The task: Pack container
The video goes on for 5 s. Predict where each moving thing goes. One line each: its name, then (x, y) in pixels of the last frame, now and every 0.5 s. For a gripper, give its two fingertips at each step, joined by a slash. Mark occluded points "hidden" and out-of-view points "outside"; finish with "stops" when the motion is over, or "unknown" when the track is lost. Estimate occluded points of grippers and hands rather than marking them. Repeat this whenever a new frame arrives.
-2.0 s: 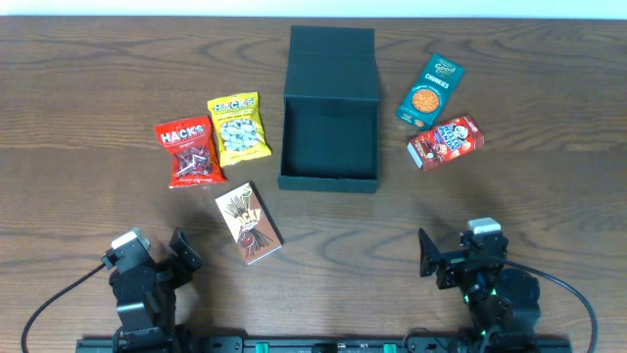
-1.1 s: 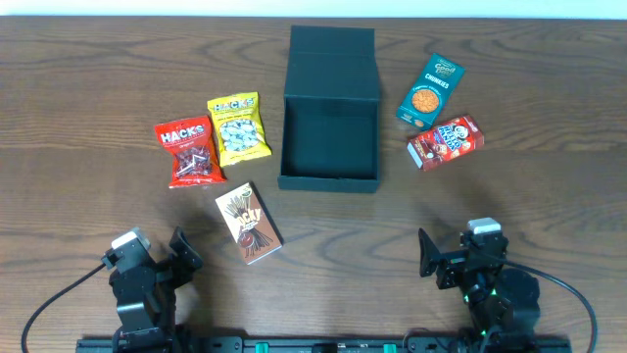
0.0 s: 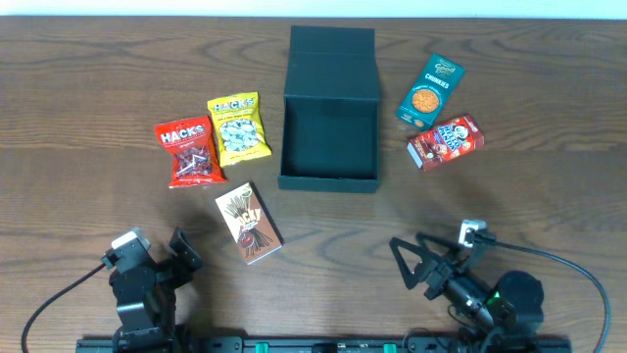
teal Chunkies cookie box: (430, 91) (430, 91) (430, 91) (430, 91) (430, 91) (430, 91) (430, 91) (430, 91) (430, 91) (430, 92) (430, 69)
robot's right gripper: (393, 241)/(416, 236) (408, 220)/(417, 215) (411, 126)/(431, 139) (416, 12)/(454, 35) (413, 39)/(451, 63) (413, 76)/(448, 102) (411, 87)/(445, 113) (411, 84)/(444, 110) (414, 86)/(443, 108) (414, 87)/(443, 107) (412, 61)/(441, 79)

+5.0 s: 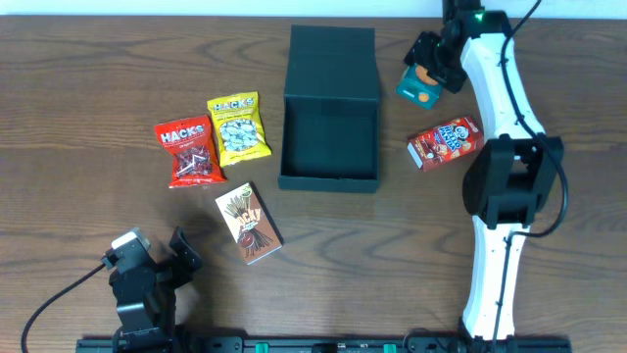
teal Chunkies cookie box: (430, 69) (388, 65) (354, 104) (343, 120) (337, 131) (332, 142) (335, 145) (347, 145) (354, 145) stops
robot's right gripper: (412, 61)/(441, 79) (366, 62)/(399, 73) (330, 110)/(364, 114) (324, 134)/(359, 136) (310, 138)/(355, 141) (305, 129)/(305, 129) (310, 147)/(310, 147) (323, 148)/(323, 148) (336, 150)/(336, 150) (331, 105)/(333, 105) (461, 73)/(461, 73)

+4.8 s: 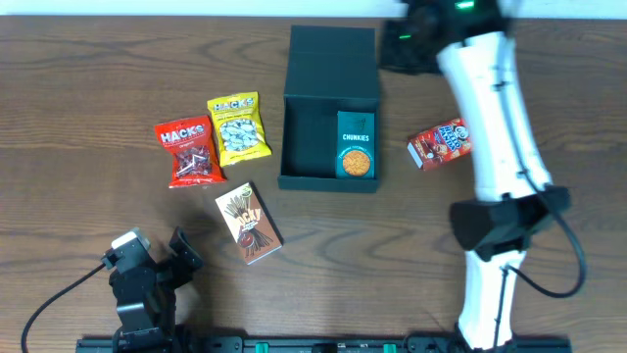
brown Pocky box: (249, 223) (249, 223) (249, 223) (249, 223) (249, 223) (249, 223) (249, 223) (249, 223) (249, 223) (248, 223) (253, 188)
robot's left gripper: (137, 251)/(179, 229) (137, 251)/(179, 229) (162, 251)/(186, 223) (175, 232)/(187, 206) (197, 220)/(226, 188) (237, 211)/(274, 189) (227, 227)/(267, 208) (229, 226)/(269, 210) (230, 229)/(270, 213) (233, 227)/(267, 214) (236, 213)/(268, 202)
robot's right gripper: (407, 63)/(407, 63) (487, 86)/(493, 90) (461, 124)/(473, 132) (458, 113)/(474, 124) (455, 100)/(476, 113) (453, 99)/(478, 113) stops

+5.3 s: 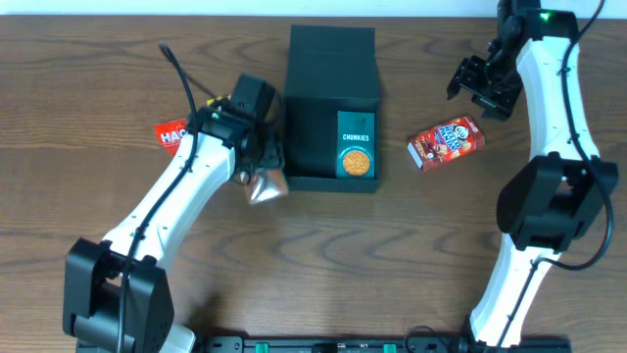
brown Pocky box: (257, 165) (280, 133) (305, 138) (306, 140) stops
red Hello Panda box: (446, 142) (446, 142) (446, 142) (446, 142) (446, 142) (446, 142) (445, 141) (445, 135) (428, 117) (379, 116) (359, 138)
robot's left gripper: (243, 160)/(276, 154) (274, 121)/(304, 123) (295, 127)/(323, 132) (287, 129)/(330, 138) (260, 83)/(307, 84) (247, 77)/(294, 75) (247, 78)/(294, 76) (241, 77)/(288, 74) (155, 96)/(202, 83) (140, 104)/(187, 88) (142, 105)/(189, 89)
robot's right gripper: (450, 97)/(481, 115) (450, 96)/(482, 114) (449, 95)/(482, 114) (449, 99)/(482, 118) (431, 123)/(468, 151) (418, 125)/(451, 155) (416, 135)/(449, 163) (420, 136)/(444, 155) (419, 104)/(448, 117) (348, 127)/(385, 128) (336, 147)/(372, 143)

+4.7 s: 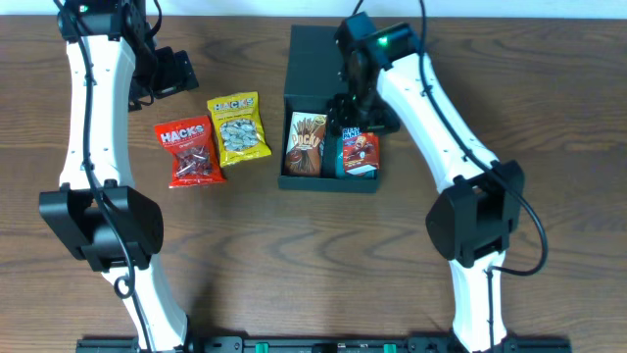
red Hacks candy bag: (190, 151) (190, 151) (190, 151) (190, 151) (192, 151) (192, 151) (188, 151) (185, 145) (216, 141) (271, 142) (316, 143)
robot's left gripper: (142, 104)/(189, 88) (142, 105)/(189, 89) (142, 106)/(189, 90) (140, 112)/(187, 97) (161, 168)/(204, 156) (180, 176)/(221, 166) (190, 171)/(200, 168) (191, 177)/(192, 177) (233, 109)/(234, 109) (308, 135)/(309, 135) (305, 157)/(326, 159)
robot's right gripper: (335, 138)/(373, 135) (340, 146)/(373, 142) (343, 157)/(376, 152) (335, 107)/(384, 102) (370, 81)/(421, 82) (369, 78)/(420, 78) (369, 79)/(420, 79) (369, 79)/(420, 78) (405, 67)/(456, 72) (430, 74)/(481, 84) (431, 77)/(482, 87)

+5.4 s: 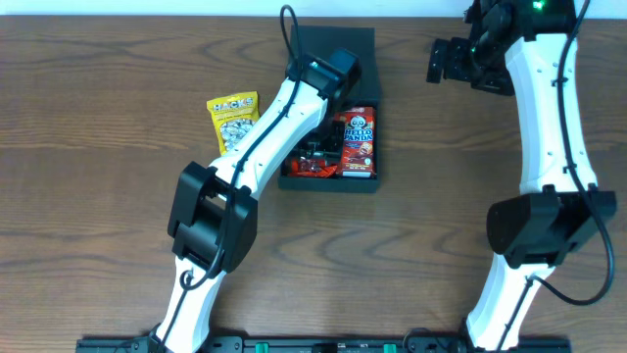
robot's left gripper: (307, 155)/(328, 158) (321, 150)/(322, 150) (325, 162)/(326, 162) (305, 97)/(306, 96) (234, 114)/(268, 105) (236, 131)/(266, 123) (244, 131)/(256, 127) (246, 134)/(247, 134) (236, 107)/(237, 107) (197, 89)/(240, 75) (207, 124)/(247, 110)

